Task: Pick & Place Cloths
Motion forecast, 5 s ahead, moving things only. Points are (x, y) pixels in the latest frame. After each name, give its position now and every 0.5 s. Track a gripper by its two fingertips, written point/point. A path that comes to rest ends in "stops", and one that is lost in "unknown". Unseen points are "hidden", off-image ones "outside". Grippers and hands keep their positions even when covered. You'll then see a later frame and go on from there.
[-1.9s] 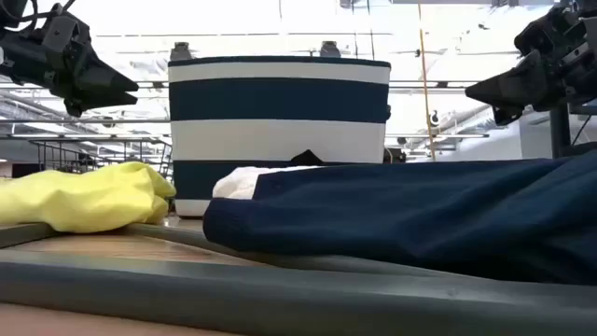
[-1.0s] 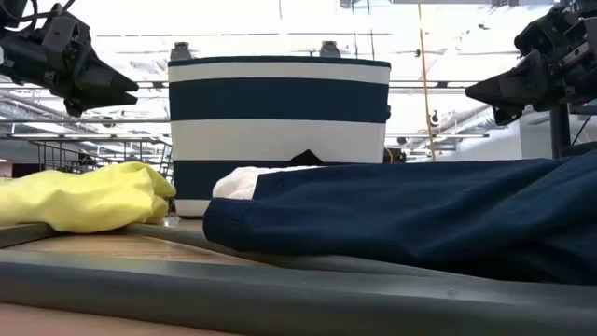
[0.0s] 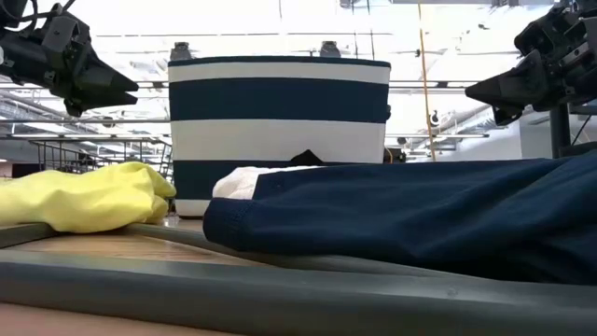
robot's left gripper: (138, 100)/(139, 88) (138, 100)/(139, 88) (138, 100)/(139, 88) (138, 100)/(139, 88) (140, 93)/(140, 84) (144, 69)/(143, 55) (145, 65)/(142, 48) (142, 83)/(141, 64) stops
robot's right gripper: (463, 120)/(463, 120) (463, 120)/(463, 120) (459, 101)/(459, 102) (456, 77)/(456, 77) (456, 71)/(456, 71) (456, 51)/(456, 52) (451, 30)/(451, 30) (460, 51)/(460, 51) (468, 109)/(468, 109) (545, 138)/(544, 139) (576, 144)/(558, 157)

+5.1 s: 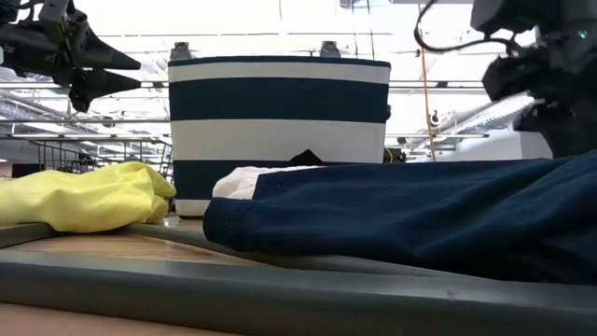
black cloth: hidden hidden hidden (504, 82) hidden (334, 5) (293, 7) (313, 15) (319, 21) stops
robot's left gripper: (142, 84)/(140, 67) (142, 84)/(140, 67) (145, 63)/(142, 43) (142, 32)/(137, 9) outside outside outside outside outside outside outside
robot's right gripper: (588, 155)/(567, 168) outside/(589, 225) outside (496, 27)/(496, 27) outside outside outside outside outside outside outside

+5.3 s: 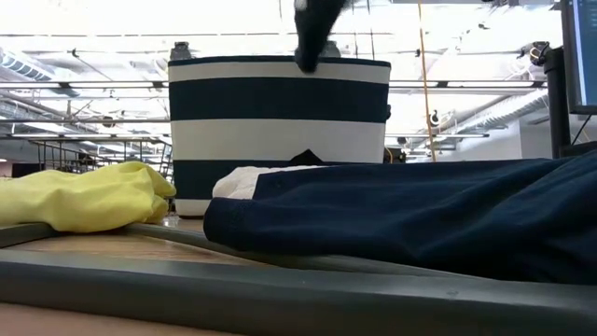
black cloth: (316, 22) (239, 22) (162, 21) (135, 26) (123, 56) (116, 104) (120, 145) (132, 161) (149, 183) stops
robot's left gripper: outside outside outside outside (148, 3)/(148, 3) (134, 72)/(134, 72) (143, 124)/(144, 124) (138, 146)/(143, 146) (130, 147)/(150, 144) (126, 126)/(150, 120) (156, 85)/(173, 70)
robot's right gripper: outside outside outside outside outside outside outside outside outside (401, 43)/(401, 43) (445, 95)/(445, 95)

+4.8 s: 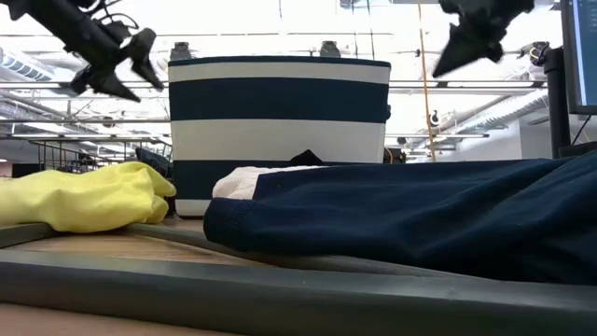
maroon cloth: hidden hidden hidden hidden hidden hidden hidden hidden (472, 149) (419, 50) (366, 23)
robot's left gripper: (144, 100)/(164, 87) (168, 69)/(181, 51) (174, 57)/(185, 37) (178, 50)/(187, 28) (180, 40)/(187, 17) (180, 40)/(187, 17) (180, 40)/(187, 17) (180, 40)/(187, 17) (182, 38)/(188, 13) (186, 5)/outside outside
robot's right gripper: (430, 80)/(430, 80) (435, 95)/(436, 96) (427, 116)/(441, 121) (452, 159)/(471, 160) (455, 181)/(474, 183) (452, 215)/(471, 213) (468, 231)/(482, 229) (480, 210)/(480, 210) (459, 140)/(459, 140) (408, 13)/(408, 13) outside

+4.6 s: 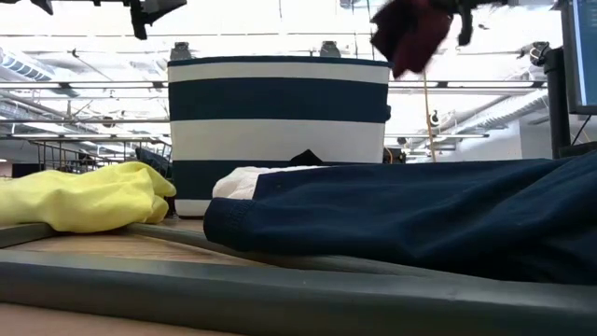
maroon cloth: (410, 35) (359, 21) (308, 7) (277, 8) (278, 9) (292, 9) (268, 11) (234, 14) (195, 25) (152, 43) (135, 85)
robot's left gripper: (186, 1)/outside outside outside outside outside outside outside outside (193, 3)/(193, 2) (158, 35)/(160, 35) (142, 79)/(143, 79)
robot's right gripper: (404, 2)/(404, 2) outside outside outside outside outside outside outside outside outside outside

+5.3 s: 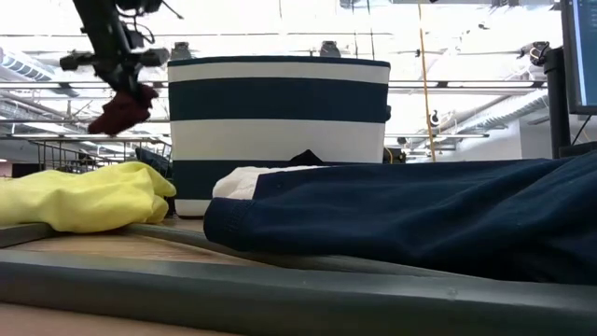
maroon cloth: (124, 110) (122, 146) (124, 156) hidden hidden hidden hidden hidden hidden hidden hidden
robot's left gripper: (135, 105)/(136, 104) (132, 138)/(134, 138) (124, 149)/(136, 148) (119, 147)/(148, 145) (135, 102)/(158, 91) (162, 29)/(171, 6) outside outside outside outside outside
robot's right gripper: outside outside outside outside outside outside outside (382, 6)/(382, 6) (396, 47)/(396, 47) (491, 73)/(481, 81) (542, 101)/(492, 133)

